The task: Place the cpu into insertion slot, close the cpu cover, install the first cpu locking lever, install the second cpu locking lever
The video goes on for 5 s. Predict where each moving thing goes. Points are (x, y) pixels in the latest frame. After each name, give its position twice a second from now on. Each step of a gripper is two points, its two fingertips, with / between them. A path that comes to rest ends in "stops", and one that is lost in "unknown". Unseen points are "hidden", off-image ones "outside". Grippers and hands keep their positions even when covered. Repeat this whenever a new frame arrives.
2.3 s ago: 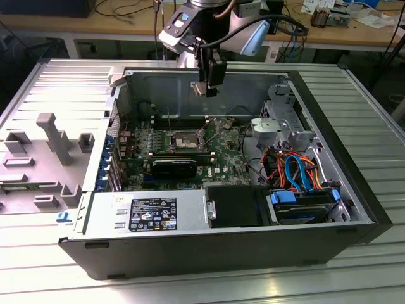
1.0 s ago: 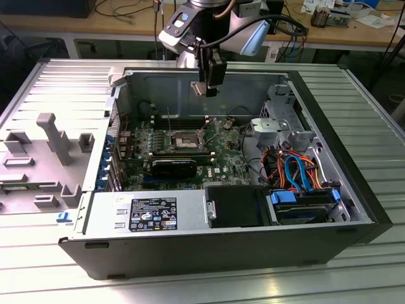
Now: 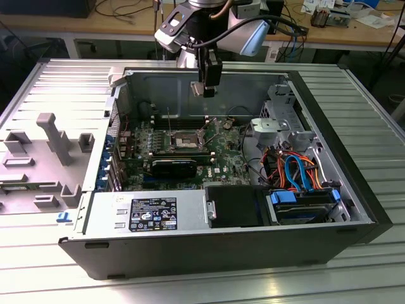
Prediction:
silver CPU chip: (204, 89) (204, 89) (204, 89) (204, 89) (203, 89) (203, 90) (203, 90) (203, 90) (202, 94) (199, 99) (196, 103)
gripper: (208, 96)/(204, 84) (208, 96)/(204, 84) (208, 96)/(204, 84) (207, 96)/(203, 84) (206, 97)/(203, 85) (206, 98)/(203, 85) (206, 98)/(203, 85) (206, 98)/(203, 86) (205, 102)/(202, 89) (201, 107)/(199, 94) (198, 110)/(196, 98)

